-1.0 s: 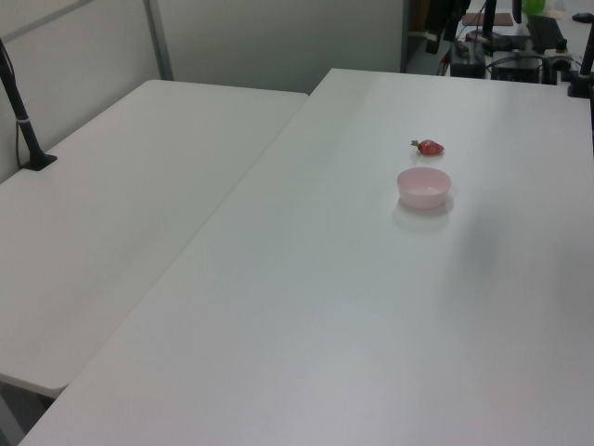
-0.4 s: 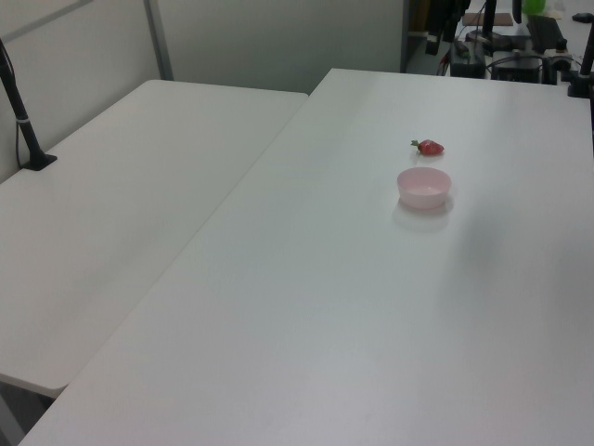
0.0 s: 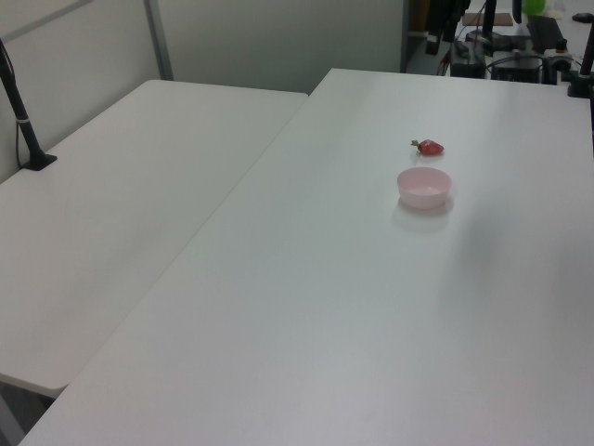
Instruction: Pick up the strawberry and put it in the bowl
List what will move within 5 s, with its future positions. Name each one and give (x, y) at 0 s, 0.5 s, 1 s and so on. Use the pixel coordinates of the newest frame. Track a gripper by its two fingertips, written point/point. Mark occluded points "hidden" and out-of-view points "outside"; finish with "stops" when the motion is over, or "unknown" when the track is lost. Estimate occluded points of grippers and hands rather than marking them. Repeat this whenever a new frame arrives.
red strawberry: (430, 148) (430, 148) (430, 148) (430, 148) (430, 148) (429, 147) (426, 145) (422, 137) (424, 144) (419, 177) (417, 193)
gripper: (447, 43)/(431, 55) (445, 42)/(435, 56) (466, 38)/(464, 56) (450, 96)/(446, 116) (439, 123)/(437, 142) (437, 140)/(434, 156) (433, 144)/(431, 153) (423, 133)/(421, 141) (434, 142)/(435, 149) (440, 159)/(441, 169) (433, 139)/(432, 157)

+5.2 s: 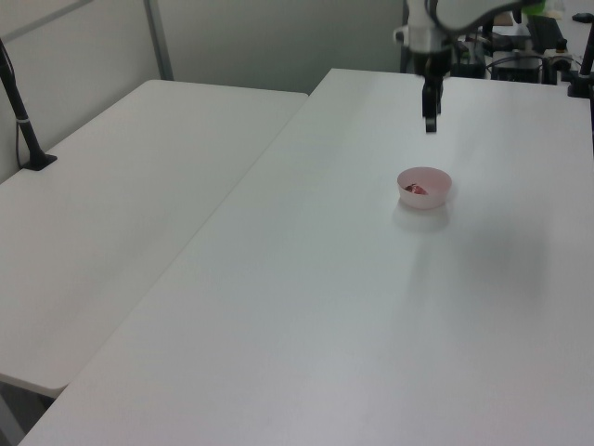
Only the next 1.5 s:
gripper: (436, 115)/(431, 132) (474, 39)/(463, 56) (466, 38)/(448, 52) (454, 43)/(438, 58)

